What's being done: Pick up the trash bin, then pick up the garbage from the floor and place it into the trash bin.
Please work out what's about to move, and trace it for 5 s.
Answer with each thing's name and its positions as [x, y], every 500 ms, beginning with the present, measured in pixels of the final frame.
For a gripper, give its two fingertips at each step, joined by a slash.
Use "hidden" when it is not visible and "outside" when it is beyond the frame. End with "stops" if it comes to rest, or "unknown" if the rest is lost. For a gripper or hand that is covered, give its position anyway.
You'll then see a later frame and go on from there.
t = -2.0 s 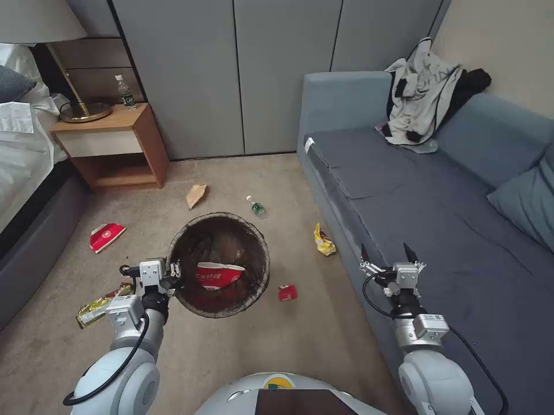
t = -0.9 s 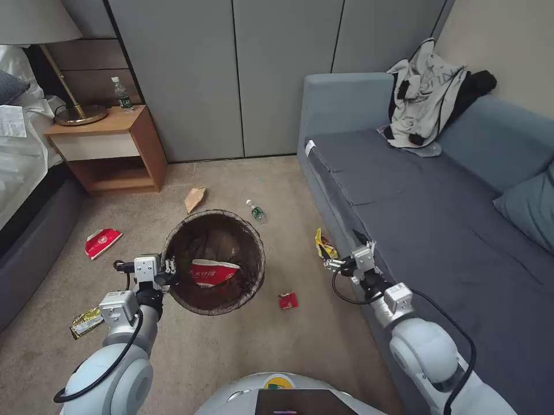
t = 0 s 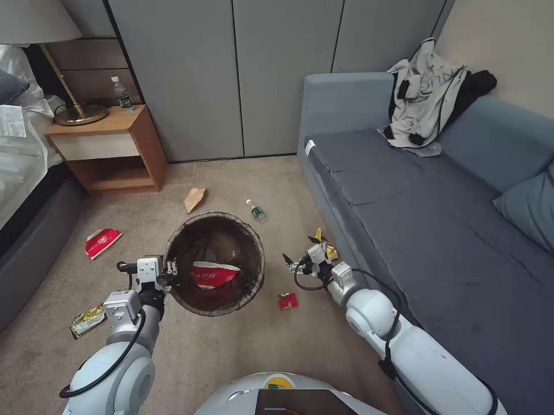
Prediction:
robot's right gripper: [308, 238]/[283, 255] [306, 257]/[284, 273] [305, 279]/[283, 294] [305, 285]/[283, 299] [303, 289]/[282, 301] [304, 292]/[283, 305] [302, 293]/[281, 306] [301, 293]/[280, 307] stops

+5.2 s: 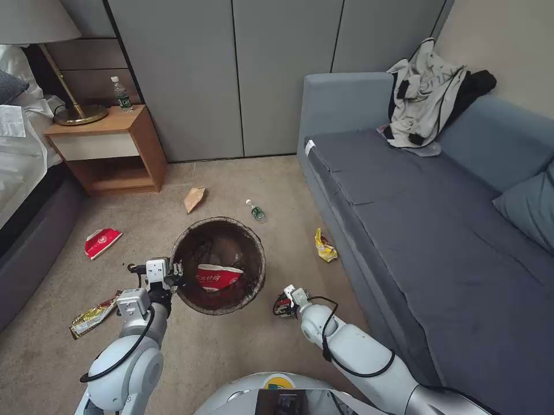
small red wrapper: [287, 301] [287, 301] hidden hidden hidden hidden hidden [297, 225] [295, 204] [273, 201] [235, 223]
robot's right gripper: [298, 294]/[277, 308] [292, 296]/[278, 306] [289, 300]/[282, 305] [289, 300]/[288, 301] [291, 298]/[291, 298] [286, 279]/[286, 279] [284, 253]/[284, 253] [294, 223]/[294, 223] [298, 196]/[298, 196] [274, 197]/[274, 197] [227, 230]/[227, 230]

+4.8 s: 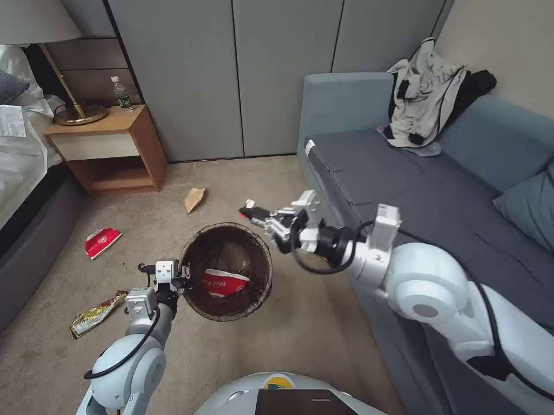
small red wrapper: [247, 210] [218, 241] [230, 268] [237, 284] [238, 284] [239, 284] [238, 283] [237, 282] stops
robot's right gripper: [242, 217]/[242, 217] [218, 247]/[218, 247] [222, 248]/[215, 256] [230, 239]/[208, 266] [255, 213]/[227, 242] [292, 197]/[261, 217] [321, 208]/[288, 224] [346, 216]/[310, 229] [372, 232]/[332, 240] [379, 237]/[338, 243] [382, 237]/[341, 242]

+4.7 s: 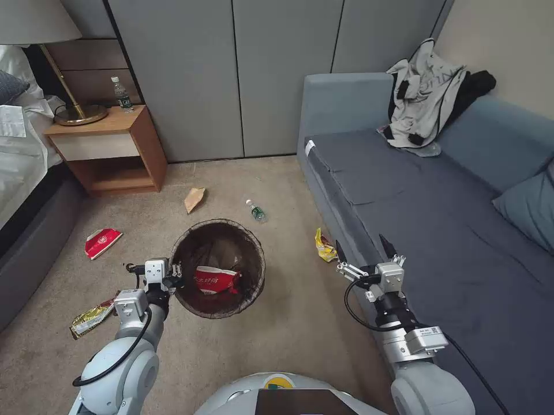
yellow snack bag: [325, 246] [335, 249] [345, 252] [350, 254] [351, 254] [352, 258] [354, 265] [358, 278] [363, 295] [365, 305] [365, 305]
robot's right gripper: [379, 237]/[338, 243] [383, 237]/[342, 241] [384, 238]/[343, 242] [385, 239]/[345, 242] [385, 239]/[345, 242] [385, 240]/[344, 242] [383, 240]/[343, 243] [382, 240]/[342, 243] [382, 240]/[342, 243] [374, 245]/[335, 249] [362, 264]/[327, 270]

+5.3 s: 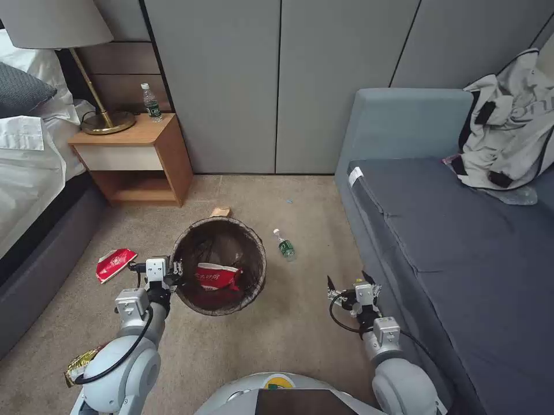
robot's right gripper: [361, 273]/[328, 277] [364, 290]/[332, 290] [361, 295]/[330, 293] [364, 299]/[335, 296] [367, 304]/[339, 300] [370, 307]/[341, 302] [372, 302]/[344, 297] [374, 303]/[346, 299] [365, 302]/[351, 300] [358, 301]/[358, 301] [360, 300]/[359, 300]

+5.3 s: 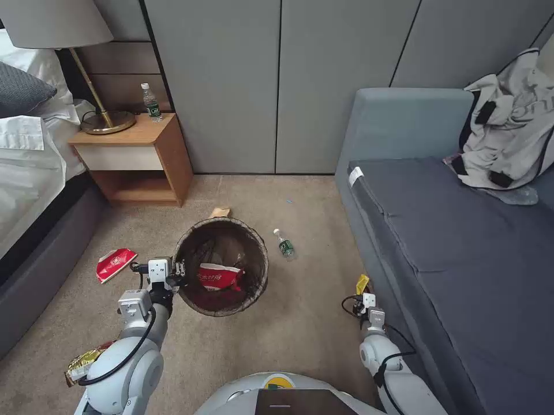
yellow snack bag: [366, 298] [361, 278] [349, 244] [330, 214] [293, 203] [251, 211] [228, 228] [223, 254] [232, 265] stops
robot's right gripper: [362, 295]/[362, 295] [357, 276]/[356, 276] [345, 246]/[345, 246] [327, 214]/[327, 214] [290, 195]/[290, 195] [249, 217]/[249, 218] [227, 235]/[227, 235] [220, 244]/[220, 244] [228, 238]/[211, 252] [251, 217]/[221, 241] [292, 200]/[261, 215]

